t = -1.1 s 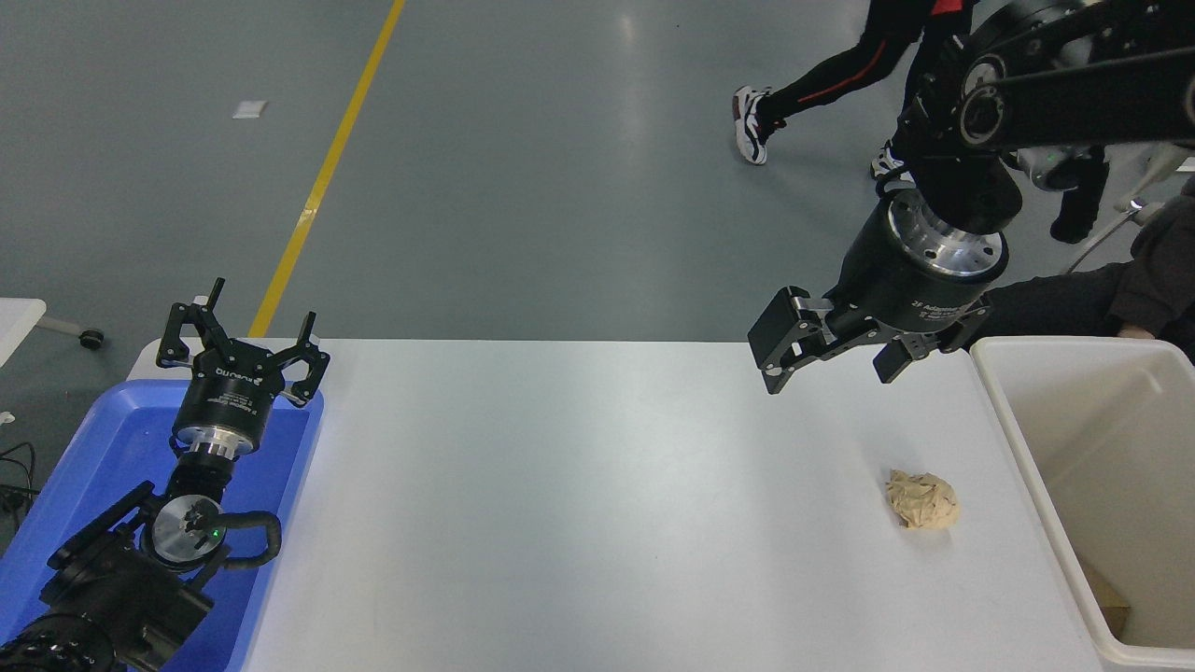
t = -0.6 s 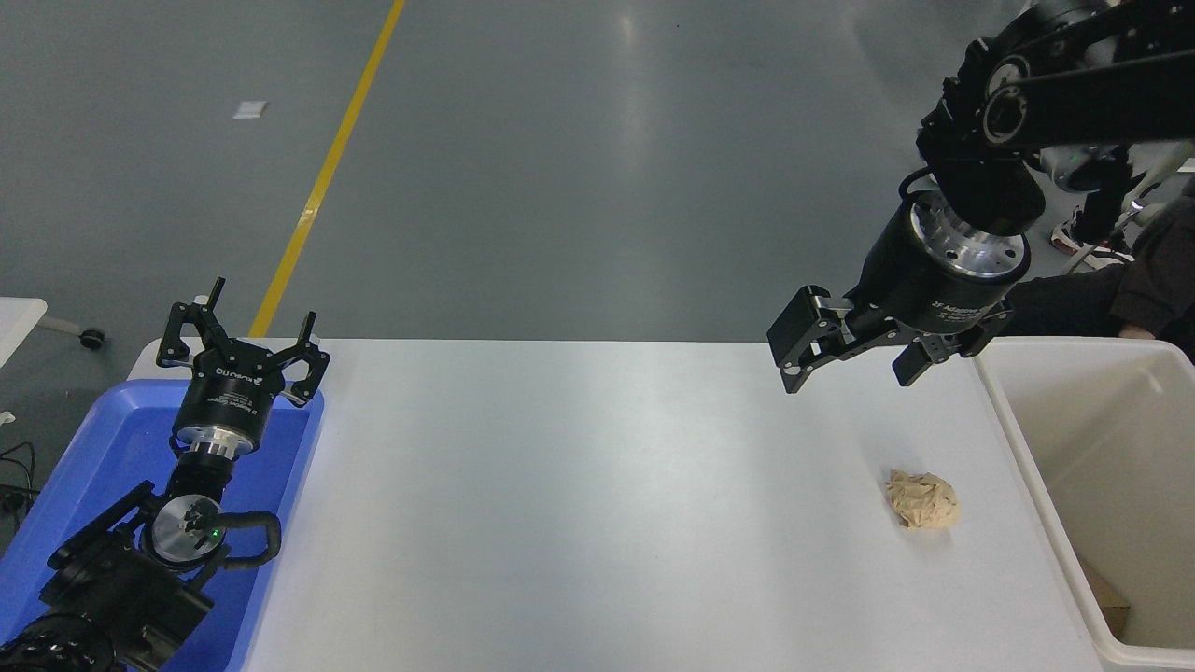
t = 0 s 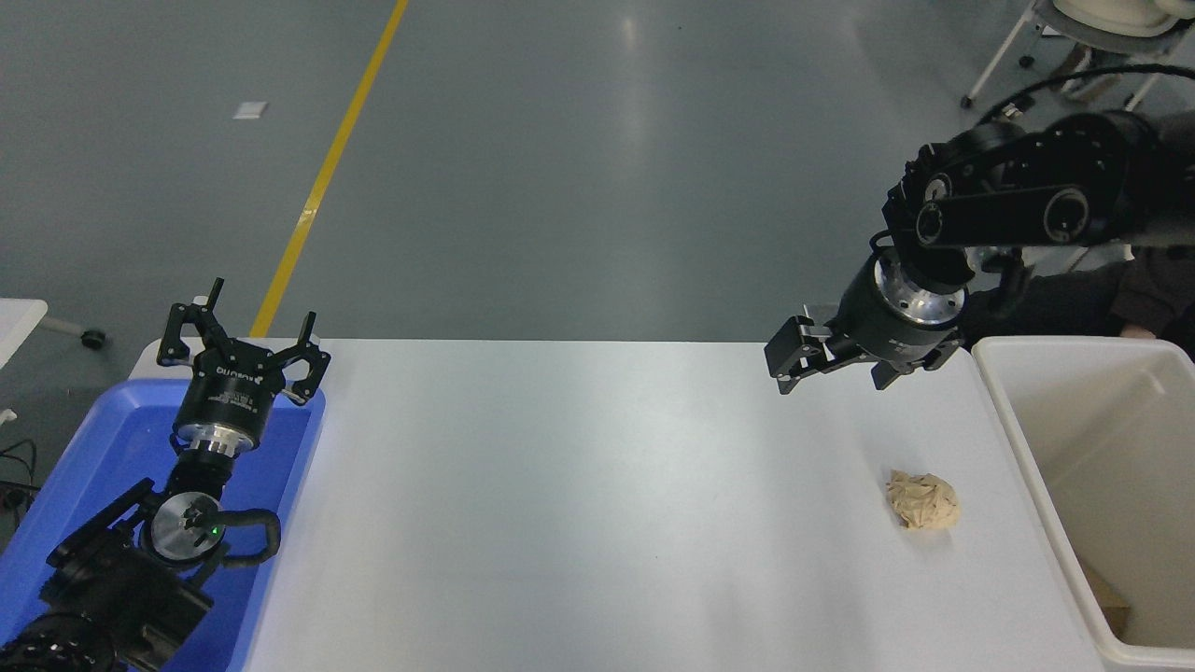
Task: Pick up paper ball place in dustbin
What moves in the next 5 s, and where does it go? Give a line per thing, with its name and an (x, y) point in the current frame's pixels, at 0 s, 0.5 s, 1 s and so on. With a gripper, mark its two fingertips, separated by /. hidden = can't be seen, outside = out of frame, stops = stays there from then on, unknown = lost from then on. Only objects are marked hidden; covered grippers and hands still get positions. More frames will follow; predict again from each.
crumpled brown paper ball: (922, 500) (922, 500) (922, 500) (922, 500) (924, 483) (981, 382) (1025, 303) (1115, 287) (1181, 356) (1148, 438) (1105, 497)
robot's right gripper: (803, 383)/(888, 379) (880, 430)/(957, 430) (894, 465)/(970, 474) (922, 490)/(934, 491) (926, 476)/(926, 476) (994, 366)/(994, 366) (1022, 287)/(1022, 287) (1155, 261)/(1155, 261) outside (1154, 457)/(1154, 457) (1095, 464)/(1161, 520)

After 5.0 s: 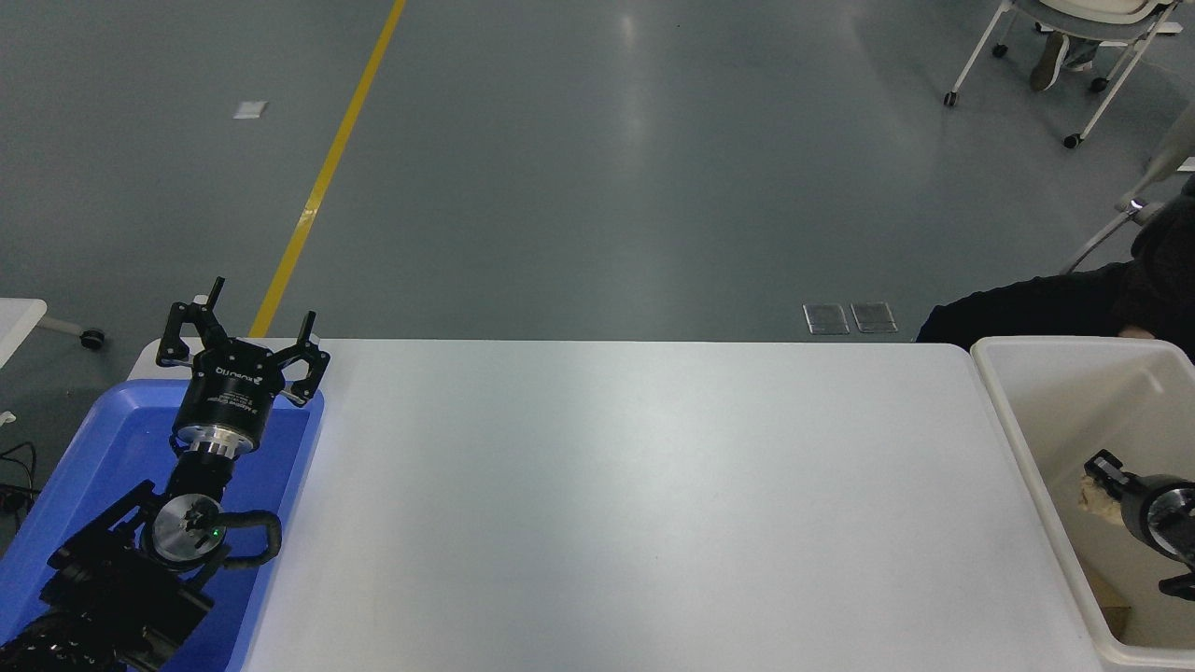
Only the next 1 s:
robot's right gripper: (1095, 464)/(1160, 520) (1101, 390)/(1176, 435) (1001, 311)/(1090, 326)

